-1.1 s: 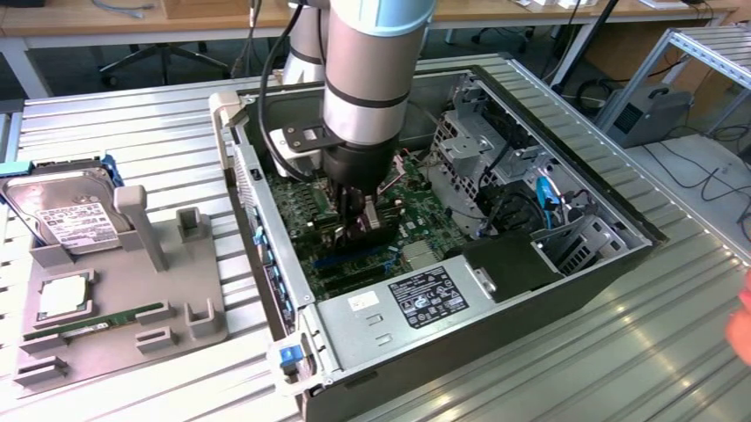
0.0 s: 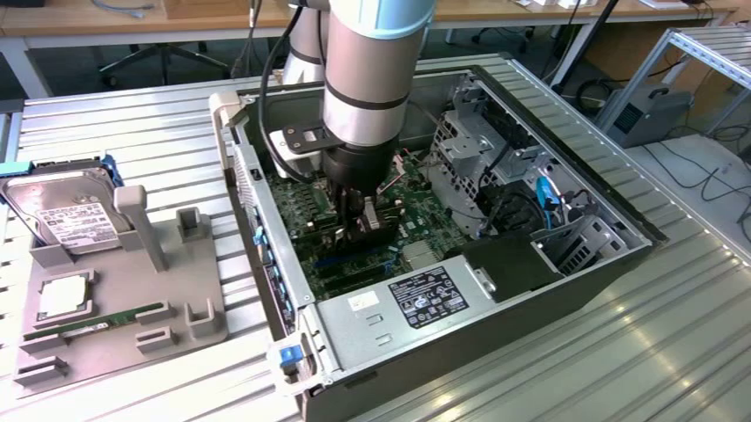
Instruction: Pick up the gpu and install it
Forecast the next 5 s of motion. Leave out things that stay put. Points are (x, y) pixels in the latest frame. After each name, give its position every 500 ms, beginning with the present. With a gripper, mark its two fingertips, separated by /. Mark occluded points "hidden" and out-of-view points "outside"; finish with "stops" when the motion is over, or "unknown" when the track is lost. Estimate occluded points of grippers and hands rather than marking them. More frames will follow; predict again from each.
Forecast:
gripper: (342, 229)/(348, 242) (342, 227)/(348, 242) (342, 218)/(349, 233) (342, 215)/(348, 226) (353, 218)/(354, 218) (365, 215)/(365, 215) (366, 215)/(366, 215) (365, 215)/(366, 215) (361, 218)/(361, 219) (355, 221)/(355, 221) (347, 224)/(347, 224)

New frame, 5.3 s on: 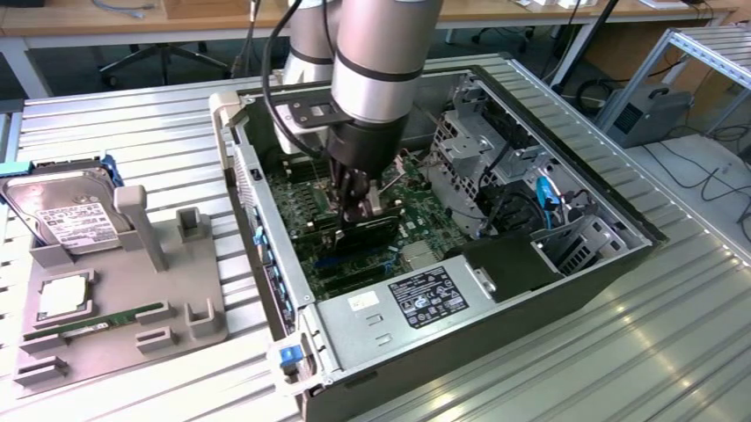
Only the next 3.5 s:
gripper: (344, 224)/(344, 225) (342, 225)/(342, 226) (341, 226)/(341, 227) (338, 227)/(338, 227) (335, 228)/(336, 229) (333, 231)/(334, 231) stops

